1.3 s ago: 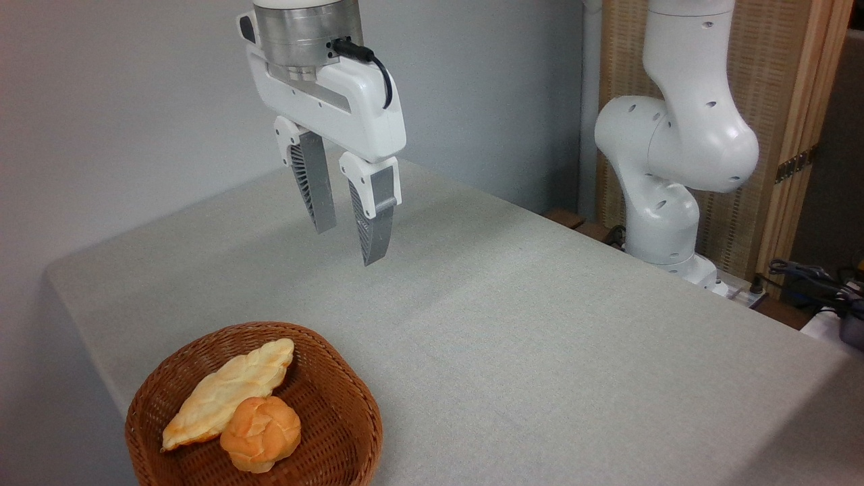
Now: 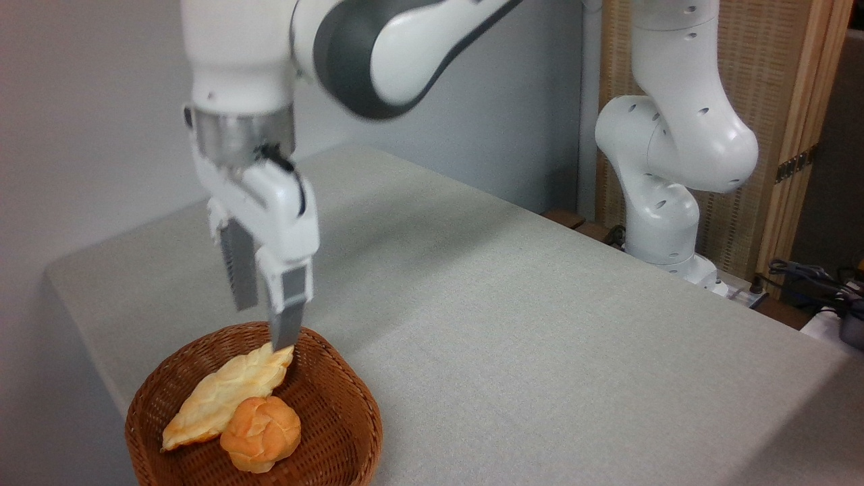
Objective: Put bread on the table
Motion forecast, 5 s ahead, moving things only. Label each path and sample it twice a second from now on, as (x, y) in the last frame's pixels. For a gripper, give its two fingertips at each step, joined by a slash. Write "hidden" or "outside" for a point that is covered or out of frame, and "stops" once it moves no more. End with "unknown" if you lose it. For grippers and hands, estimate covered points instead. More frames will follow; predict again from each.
long pale braided bread: (227, 394) (227, 394) (227, 394) (227, 396) (226, 396) (215, 389) (213, 359) (293, 278) (359, 279) (380, 292) (389, 302)
robot gripper: (246, 306)/(283, 347) (237, 328)/(275, 369) (232, 347)/(269, 387) (236, 355)/(273, 393) (238, 359)/(267, 388) (232, 352)/(251, 369) (229, 317)/(248, 333) (308, 243)/(323, 257) (370, 251)/(382, 263) (390, 267)/(401, 279) (384, 267)/(400, 283)

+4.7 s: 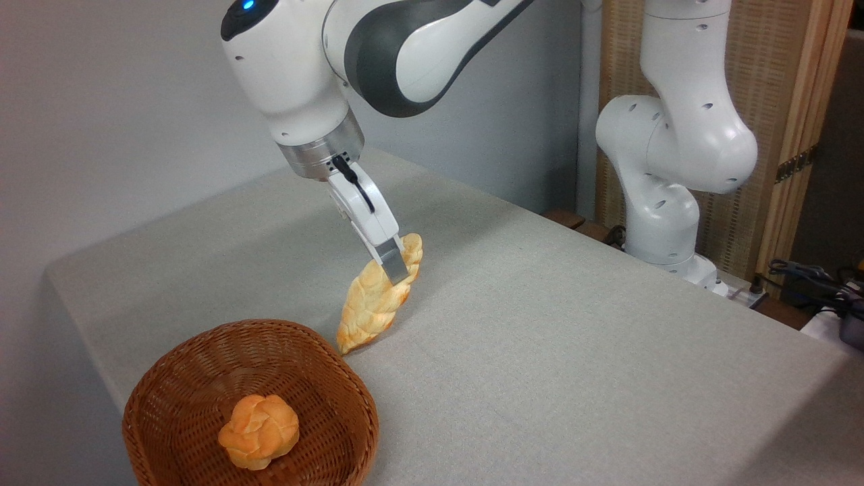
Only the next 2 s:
long pale braided bread: (378, 294) (397, 306) stops
robot gripper: (389, 270)/(400, 282) (381, 265)/(400, 283) (346, 236)/(377, 267) (309, 206)/(349, 241) (304, 197)/(346, 232)

